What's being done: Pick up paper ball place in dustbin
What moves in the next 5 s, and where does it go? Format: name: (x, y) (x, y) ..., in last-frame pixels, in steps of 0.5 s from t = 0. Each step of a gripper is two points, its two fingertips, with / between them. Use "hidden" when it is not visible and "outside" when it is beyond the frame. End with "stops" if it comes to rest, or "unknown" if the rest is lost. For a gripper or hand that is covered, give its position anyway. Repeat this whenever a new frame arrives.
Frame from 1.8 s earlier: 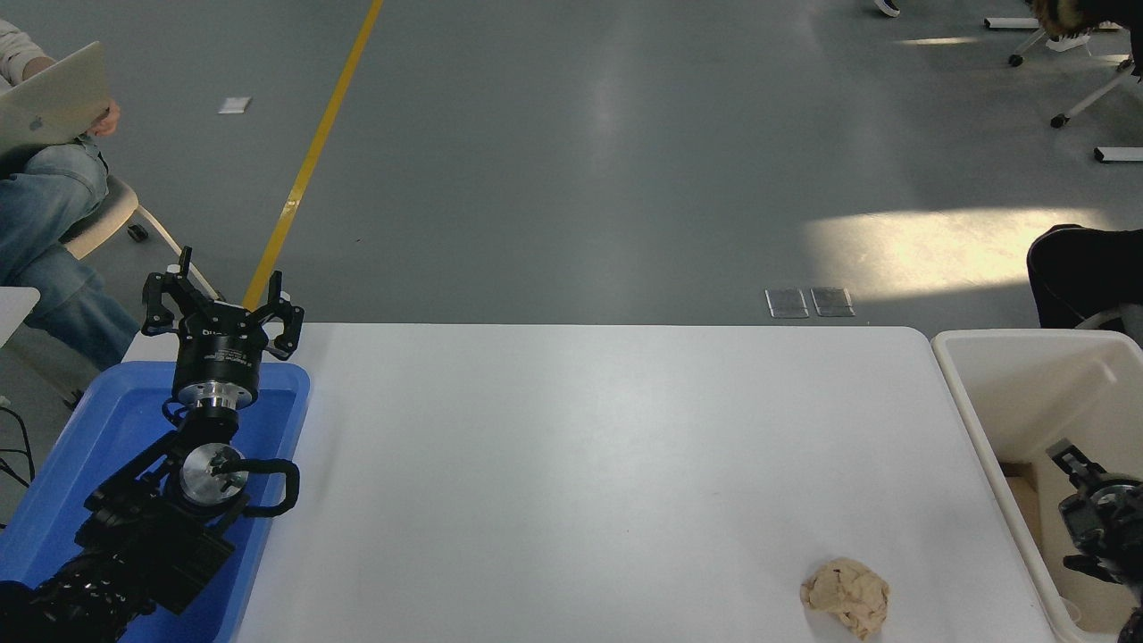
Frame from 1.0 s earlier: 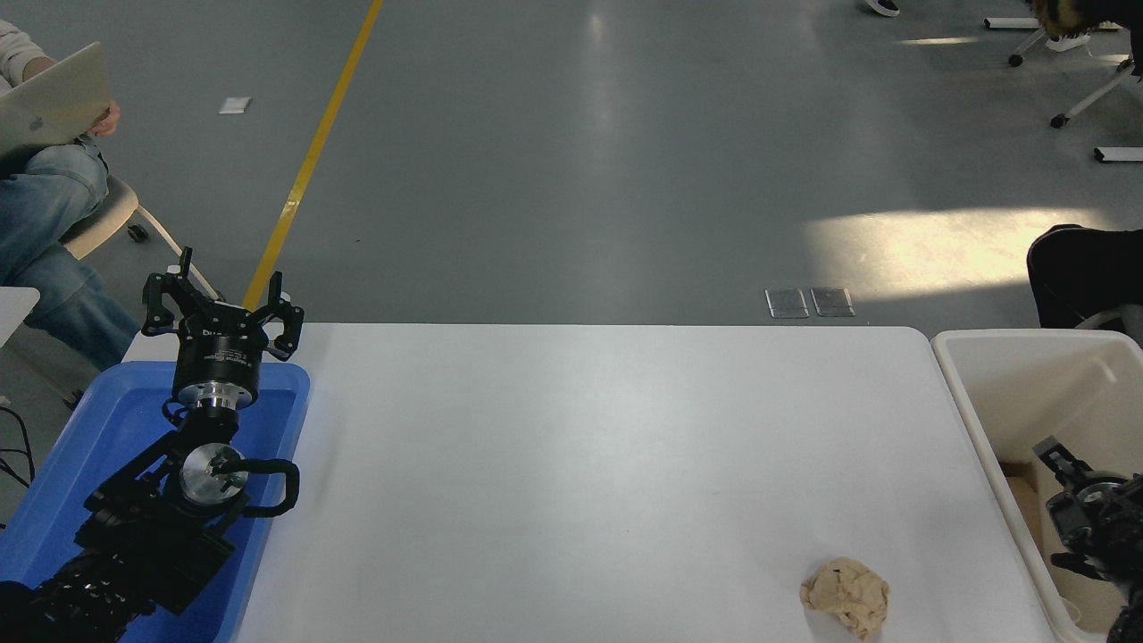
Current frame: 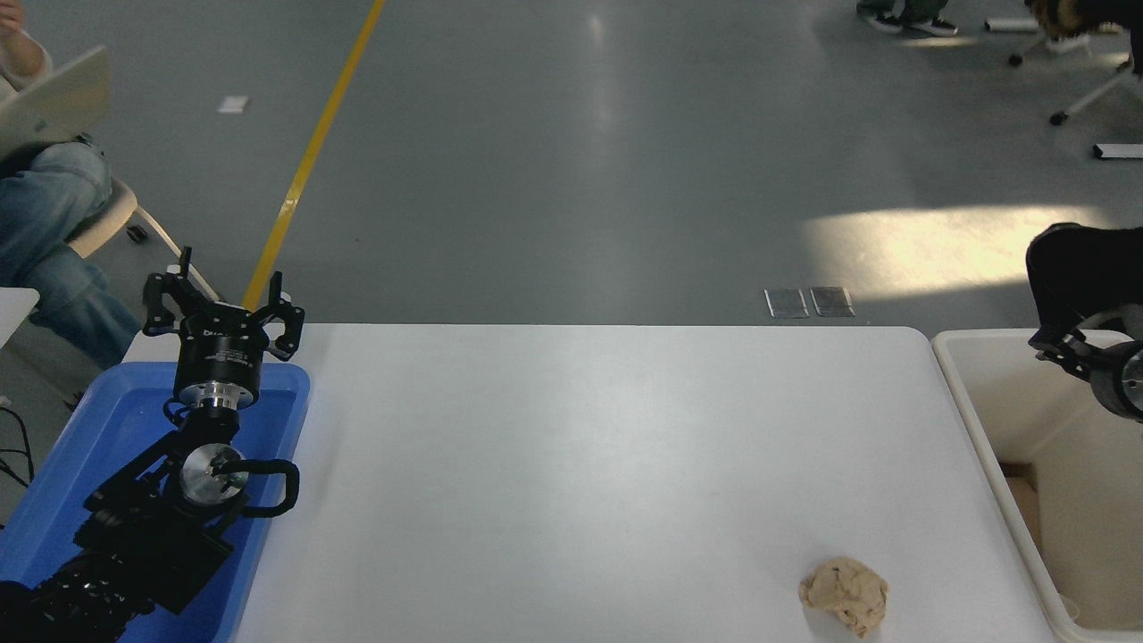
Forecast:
robot's right gripper: (1044, 347)/(1117, 397) (1007, 254)/(1100, 289) (962, 159)/(1075, 189) (942, 155)/(1067, 181) (914, 311)/(1025, 338) (887, 474)/(984, 502) (835, 570)/(925, 597) (811, 581)/(893, 607) (825, 582)/(899, 601) (854, 610)/(854, 610) (848, 611)/(848, 611)

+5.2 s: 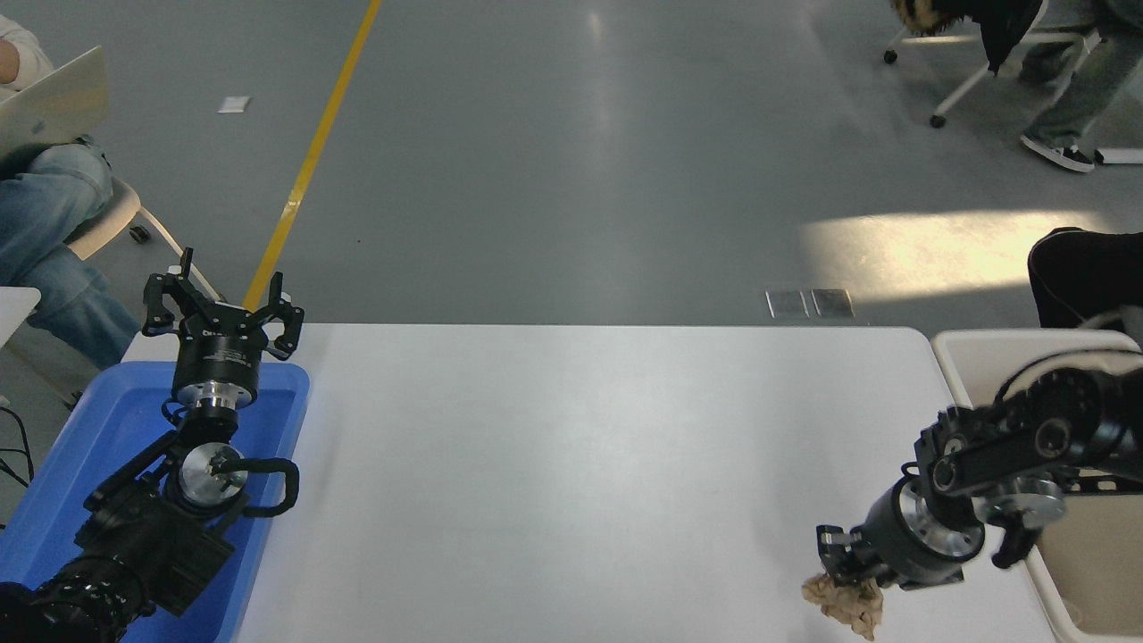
crumpled brown paper ball: (843, 602) (878, 423) (907, 243) (953, 296) (1013, 351) (1067, 400) (1100, 464) (1090, 495) hidden hidden hidden
robot's right gripper: (854, 584)/(854, 584) (880, 409)/(880, 409) (904, 234)/(904, 234) (952, 277)/(952, 277) (1024, 344)/(1024, 344) (1086, 404)/(1086, 404) (1129, 465)/(1129, 465) (1077, 473)/outside (1040, 446)/(1108, 501) (1013, 367)/(1091, 412) (939, 274)/(1029, 308)

